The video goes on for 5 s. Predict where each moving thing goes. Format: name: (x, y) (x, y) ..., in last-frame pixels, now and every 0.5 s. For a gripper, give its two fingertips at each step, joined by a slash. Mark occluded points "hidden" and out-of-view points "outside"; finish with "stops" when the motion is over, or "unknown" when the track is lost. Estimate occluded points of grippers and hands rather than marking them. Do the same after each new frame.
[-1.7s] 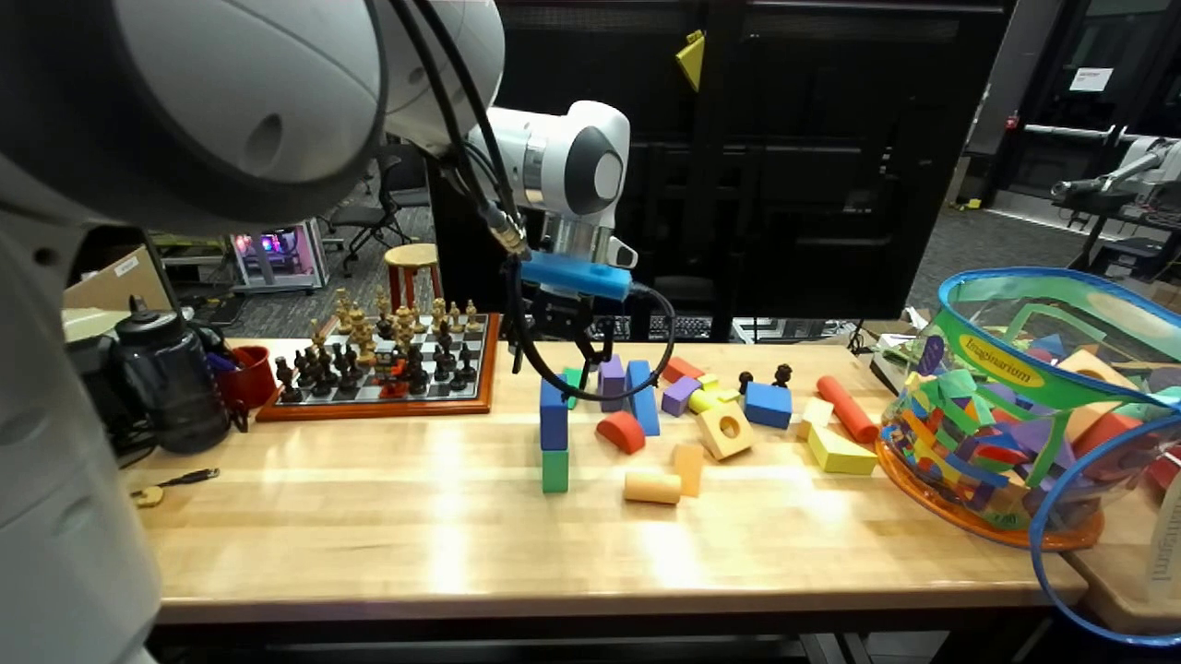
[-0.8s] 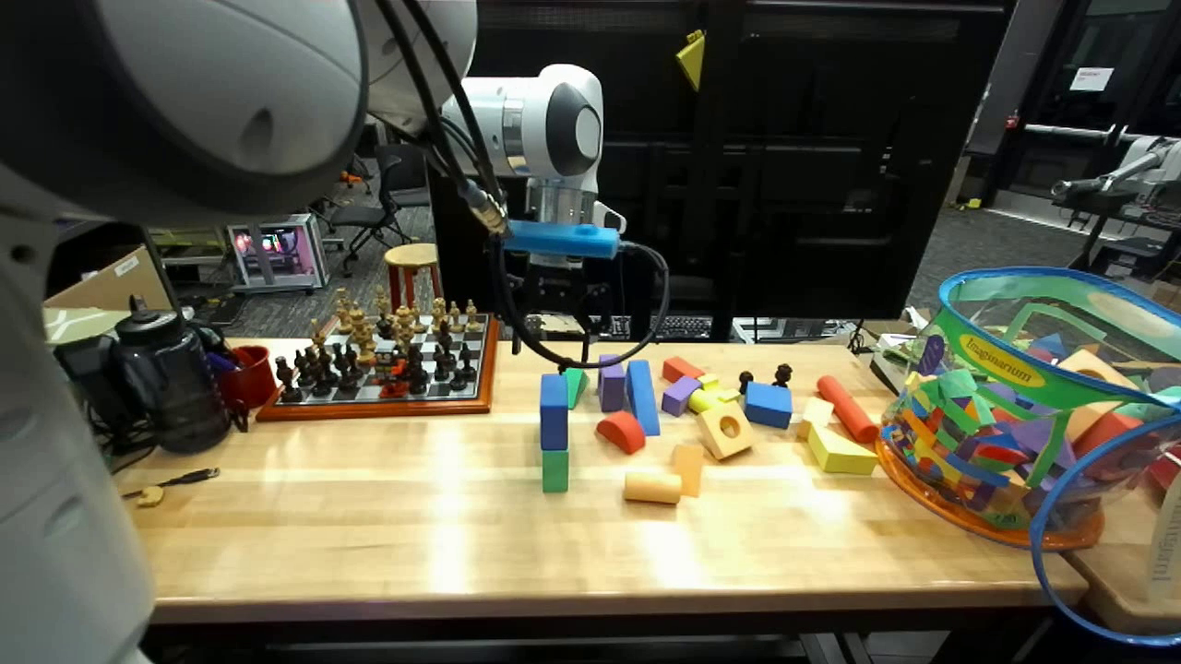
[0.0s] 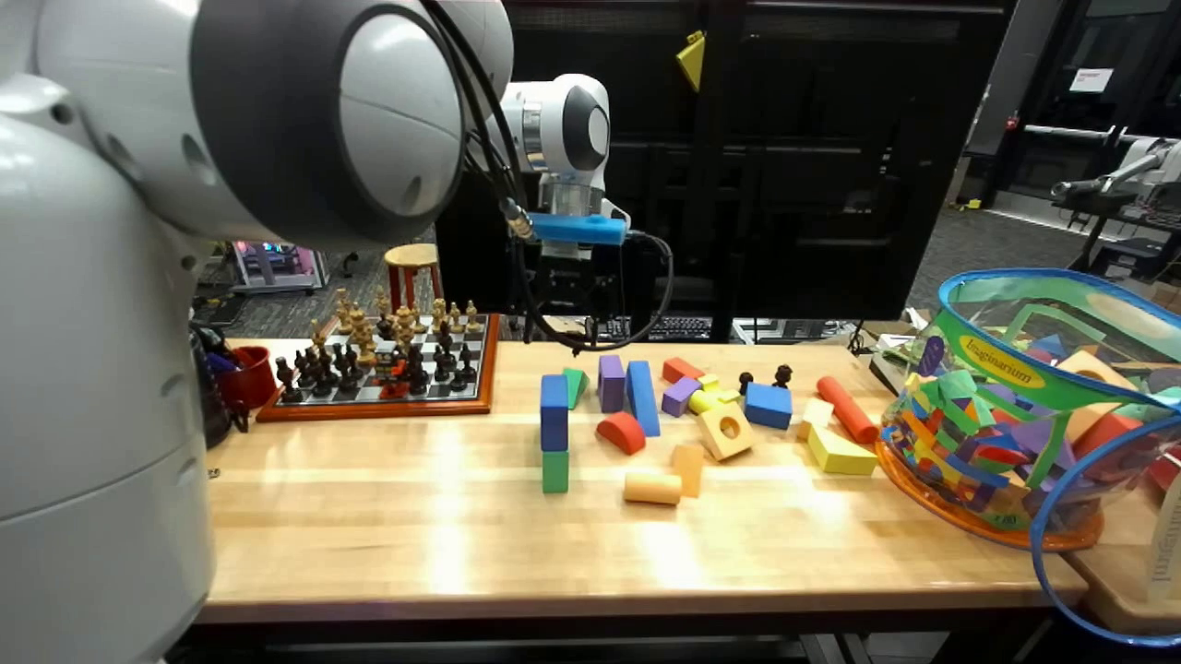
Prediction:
gripper: (590, 350)/(530, 345) (607, 313)/(548, 308) (641, 300)/(584, 304) (660, 295)/(607, 305) (660, 294)/(609, 304) (660, 293)/(609, 304) (660, 295)/(609, 305) (658, 291)/(610, 303) (663, 271)/(619, 287) (666, 293)/(623, 304) (660, 301)/(617, 309)

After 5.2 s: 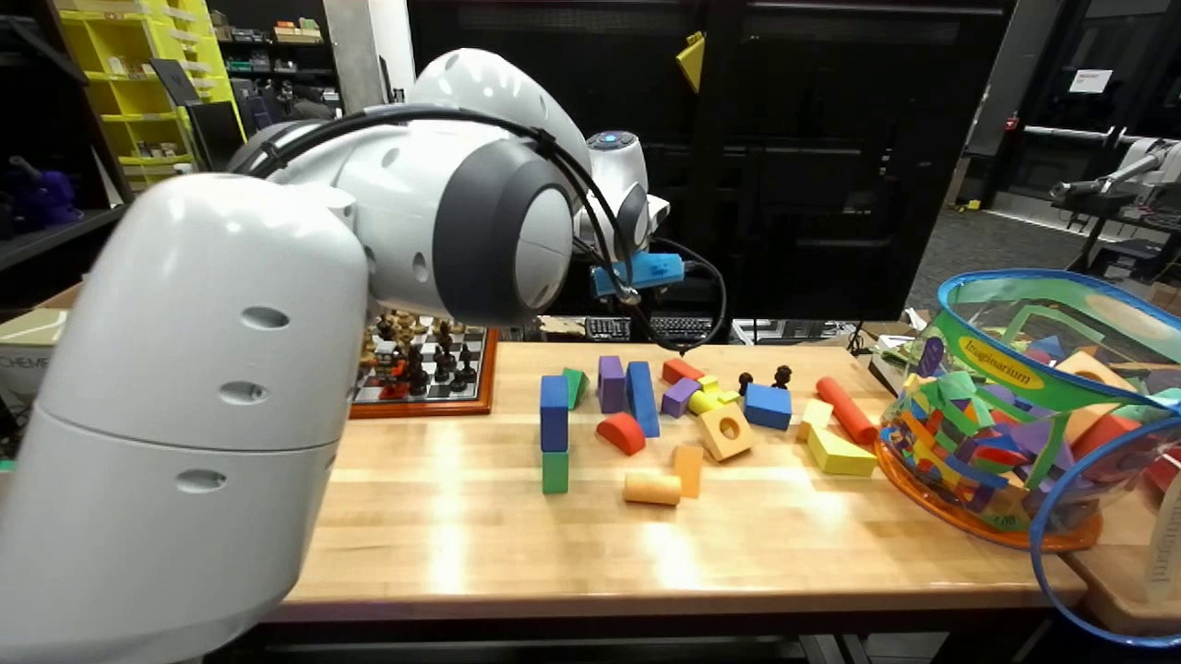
gripper: (657, 297)/(613, 305) (646, 329)/(598, 334) (644, 332)/(594, 336) (635, 336)/(585, 340) (641, 348)/(592, 351) (640, 355)/(591, 357) (640, 360)/(592, 362) (641, 361)/(594, 363) (634, 364)/(603, 365) stops

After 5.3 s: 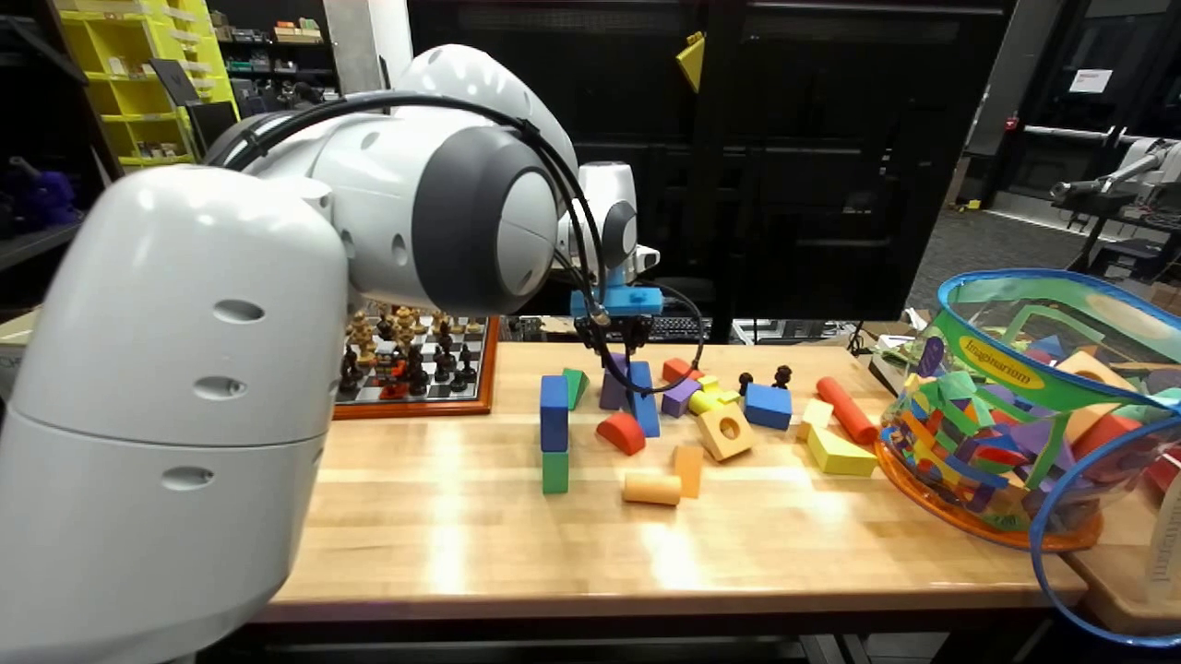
purple rectangular block: (613, 382) (608, 375) (603, 372) (597, 366) (593, 353) (586, 347) (575, 350) (565, 342) (554, 349) (546, 367) (544, 374)
gripper: (626, 363)/(606, 364) (623, 356)/(602, 357) (618, 353)/(597, 355) (613, 348)/(591, 350) (611, 328)/(589, 331) (601, 330)/(579, 334) (587, 337)/(565, 341) (579, 321)/(556, 325) (568, 325)/(545, 331) (560, 352)/(536, 357) (559, 356)/(536, 360)

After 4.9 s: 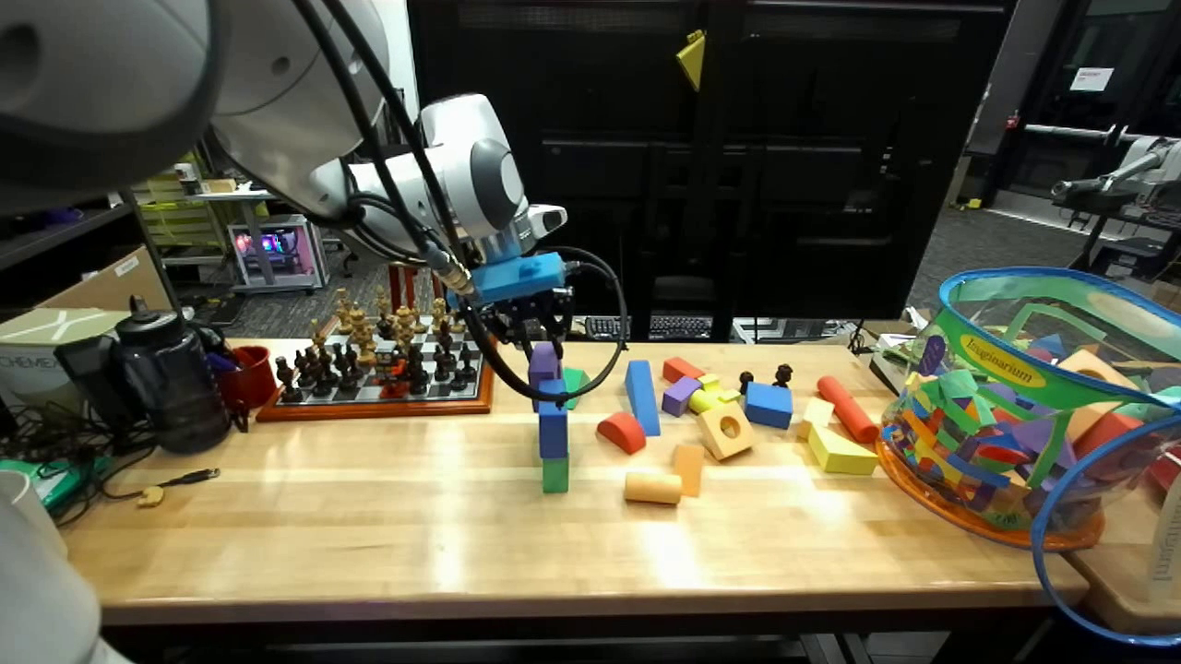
gripper: (559, 356)/(535, 361) (561, 354)/(537, 359) (563, 352)/(540, 358) (565, 357)/(542, 363) (571, 356)/(536, 364) (572, 356)/(535, 364) (577, 353)/(529, 364) (579, 345)/(526, 357) (581, 327)/(527, 339) (587, 310)/(532, 320) (607, 310)/(551, 318)

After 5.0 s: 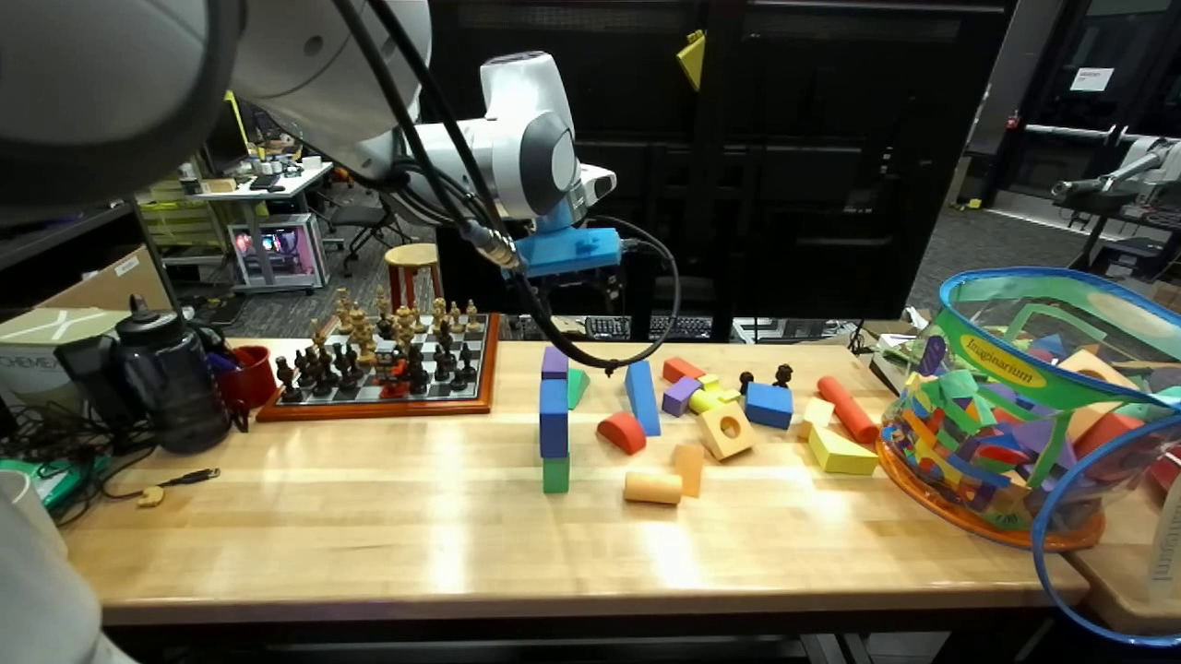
gripper: (607, 310)/(551, 318) (636, 319)/(578, 322) (638, 338)/(582, 336) (664, 333)/(608, 328) (680, 332)/(623, 325) (690, 347)/(632, 338) (698, 398)/(636, 383) (698, 409)/(630, 393) (684, 385)/(616, 369) (700, 367)/(634, 352) (715, 386)/(653, 370)

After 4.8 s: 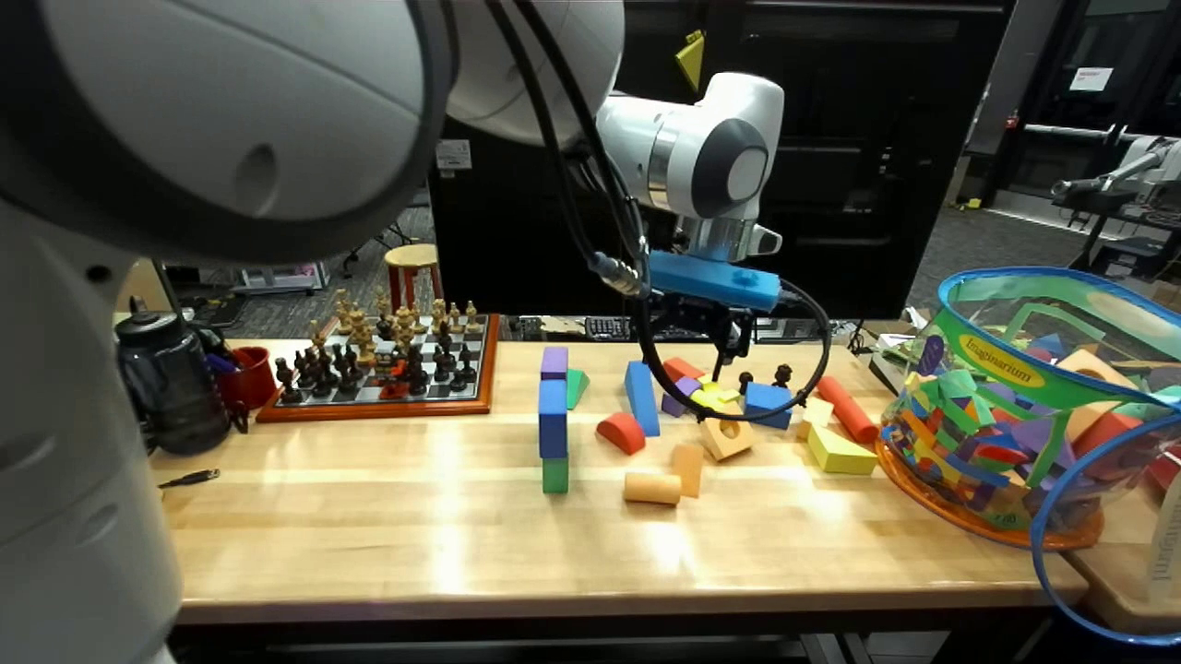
gripper: (710, 378)/(647, 362) (717, 395)/(656, 378) (711, 408)/(652, 389) (712, 426)/(654, 406) (712, 435)/(655, 414) (729, 434)/(670, 415) (727, 443)/(668, 423) (723, 451)/(666, 431) (721, 452)/(665, 433) (725, 460)/(669, 441) (723, 467)/(678, 450)

